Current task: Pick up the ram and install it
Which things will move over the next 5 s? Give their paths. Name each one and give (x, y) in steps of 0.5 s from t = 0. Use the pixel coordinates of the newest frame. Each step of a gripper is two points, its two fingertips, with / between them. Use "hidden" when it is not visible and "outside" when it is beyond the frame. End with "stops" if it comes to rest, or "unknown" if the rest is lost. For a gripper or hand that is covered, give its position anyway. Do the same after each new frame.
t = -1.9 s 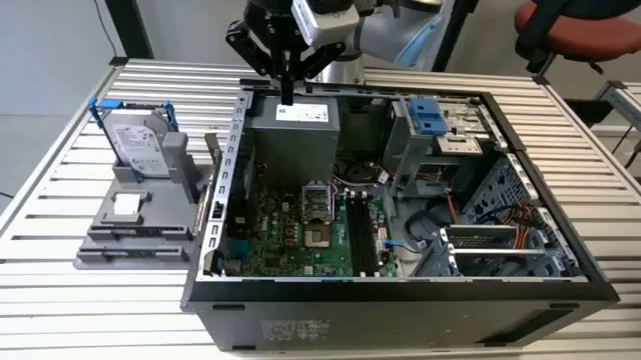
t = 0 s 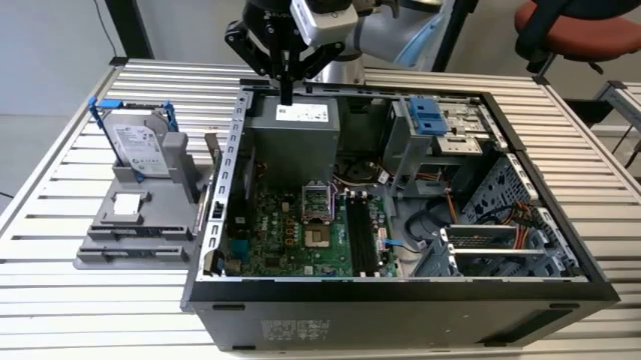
gripper: (287, 101)/(287, 101) (283, 101)/(283, 101) (276, 101)/(276, 101) (270, 101)/(270, 101) (263, 100)/(263, 100) (256, 100)/(256, 100) (248, 100)/(248, 100) (239, 100)/(239, 100) (230, 99)/(230, 99) (219, 99)/(219, 99) (208, 98)/(208, 98)

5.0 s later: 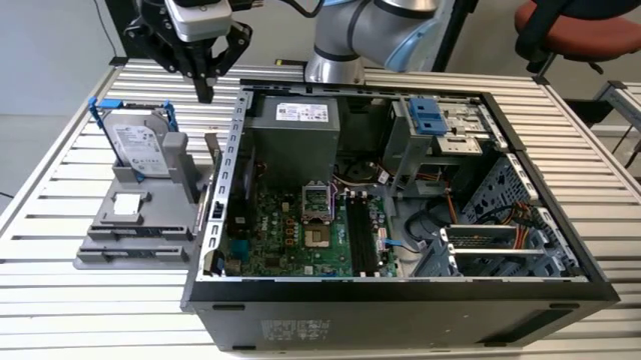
gripper: (208, 98)/(208, 98) (197, 98)/(197, 98) (183, 97)/(183, 97) (171, 97)/(171, 97) (160, 97)/(160, 97) (149, 96)/(149, 96) (138, 96)/(138, 96) (128, 95)/(128, 95) (119, 95)/(119, 95) stops

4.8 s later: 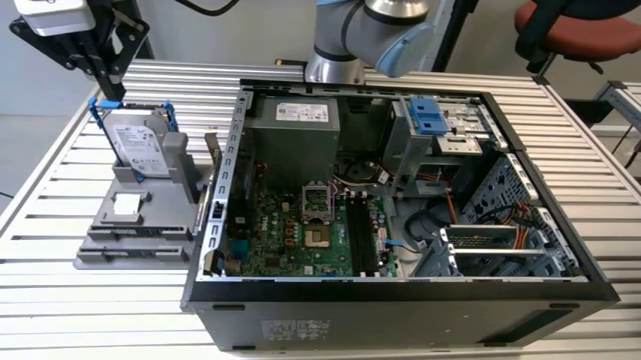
gripper: (117, 95)/(117, 95) (115, 99)/(115, 99) (111, 105)/(111, 105) (108, 110)/(108, 110) (104, 116)/(104, 116) (99, 123)/(99, 123) (92, 130)/(92, 130) (85, 138)/(85, 138) (76, 143)/(76, 143) (70, 146)/(70, 146) (69, 147)/(69, 147)

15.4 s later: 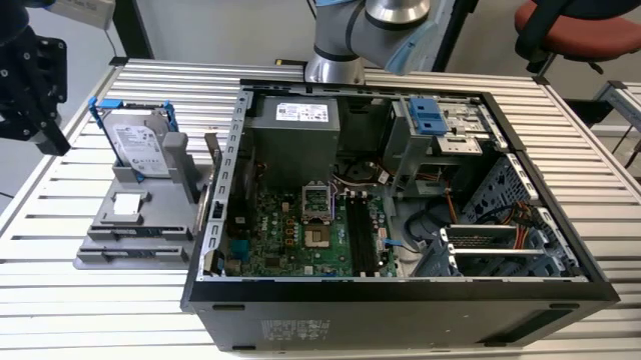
gripper: (57, 149)/(57, 149) (56, 150)/(56, 150) (56, 150)/(56, 150) (55, 151)/(55, 151) (55, 151)/(55, 151) (56, 138)/(49, 159) (57, 114)/(39, 174) (55, 114)/(41, 174) (59, 115)/(38, 175) (64, 117)/(37, 177) (66, 119)/(38, 180)

